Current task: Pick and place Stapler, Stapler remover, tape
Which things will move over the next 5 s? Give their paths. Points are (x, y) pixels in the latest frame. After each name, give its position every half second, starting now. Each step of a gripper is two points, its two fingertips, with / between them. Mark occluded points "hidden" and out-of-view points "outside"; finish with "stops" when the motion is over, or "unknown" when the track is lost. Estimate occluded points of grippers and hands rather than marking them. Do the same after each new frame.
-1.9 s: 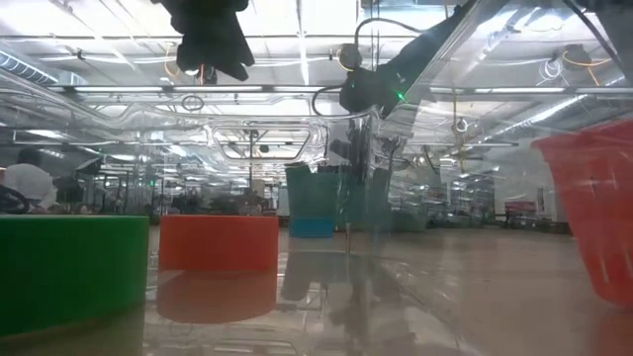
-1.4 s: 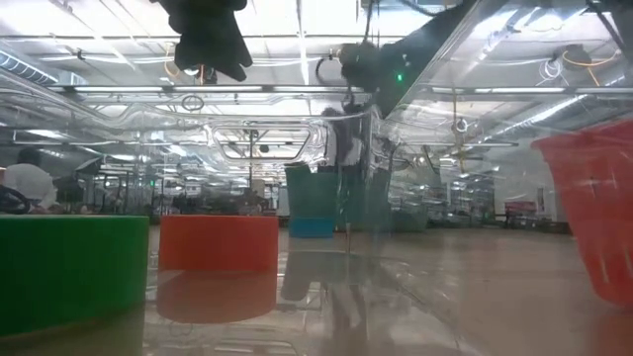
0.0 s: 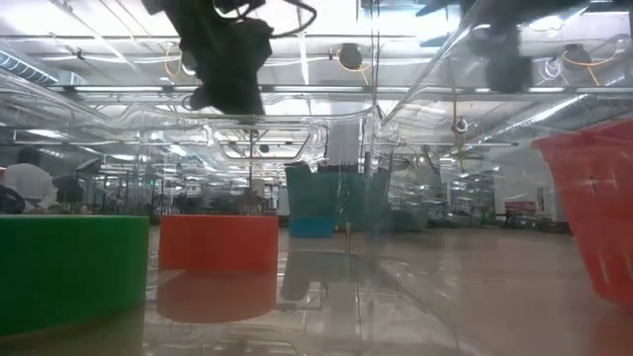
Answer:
robot's left gripper: (253, 127)/(261, 119) (265, 122)/(273, 111) (284, 104)/(296, 90) (286, 96)/(299, 80) (284, 89)/(296, 71) (284, 88)/(296, 70) (284, 88)/(297, 70) (284, 88)/(297, 71) (285, 89)/(297, 72) (284, 92)/(297, 75) (235, 129)/(247, 120)
robot's right gripper: (413, 23)/(419, 48) outside outside outside outside outside outside outside outside (478, 14)/(478, 21) outside

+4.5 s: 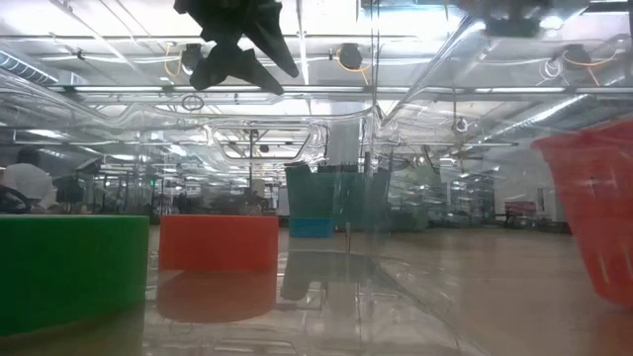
robot's left gripper: (284, 92)/(297, 75) (235, 129)/(247, 120) (195, 129)/(202, 120) (191, 124)/(198, 114) outside outside outside outside outside outside outside
robot's right gripper: (478, 14)/(478, 21) outside outside outside outside outside outside outside outside outside outside

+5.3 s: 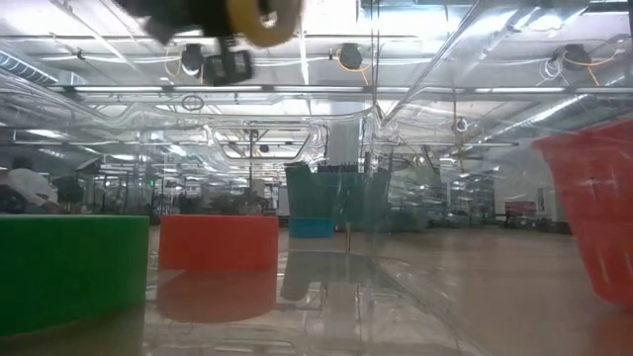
yellow tape roll: (264, 12) (273, 48) (177, 53) (239, 21) (258, 14) (292, 38) (311, 71) (290, 258) (244, 262) stops
robot's left gripper: outside (255, 14)/(250, 5) (147, 28)/(134, 16) outside outside outside (275, 24)/(265, 8) (311, 88)/(273, 12) (302, 27)/outside (267, 112)/(273, 99) (197, 194)/(208, 186)

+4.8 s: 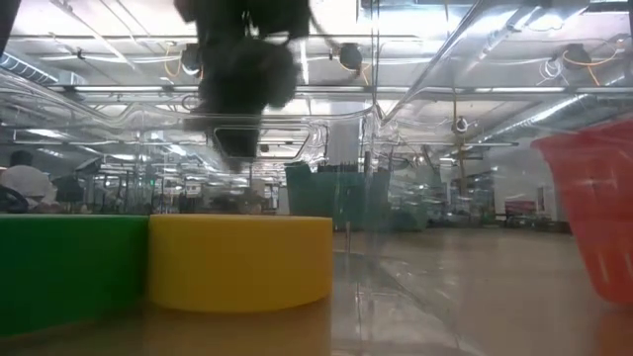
yellow tape roll: (239, 263) (246, 264) (253, 264) (259, 265) stops
clear plastic bin: (277, 216) (282, 216) (286, 216) stops
green tape roll: (67, 271) (71, 274) (74, 276) stops
small yellow staple remover: hidden hidden hidden hidden hidden hidden hidden (224, 214) (301, 140) (316, 134) (313, 142)
robot's left gripper: (241, 169)/(252, 159) (191, 197)/(210, 186) (198, 221)/(221, 214) (197, 225)/(223, 216) (193, 225)/(218, 216) (180, 238)/(204, 230) (198, 237)/(208, 233) (212, 228)/(220, 224) (308, 143)/(316, 136) (326, 112)/(332, 106) (315, 156)/(319, 152)

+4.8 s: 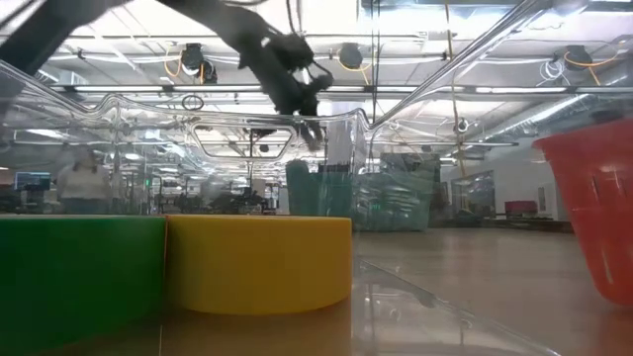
robot's left gripper: (316, 141)/(322, 137) (300, 171)/(304, 169) (310, 177)/(314, 176) (313, 186)/(316, 184) (313, 186)/(318, 184) (312, 186)/(318, 184) (313, 159)/(320, 155) (328, 85)/(333, 76) (318, 14)/outside outside outside

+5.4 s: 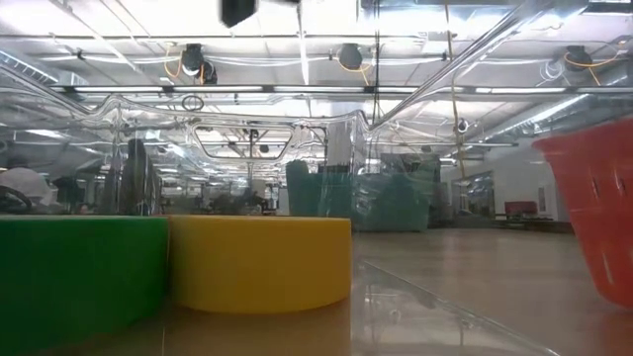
robot's left gripper: outside (253, 31)/(255, 22) (254, 30)/(256, 17) (254, 33)/(255, 21) (246, 48)/(248, 37) (243, 51)/(245, 40) stops
robot's right gripper: outside (391, 3)/(394, 8) (510, 97)/(510, 99) outside outside outside outside outside outside outside outside

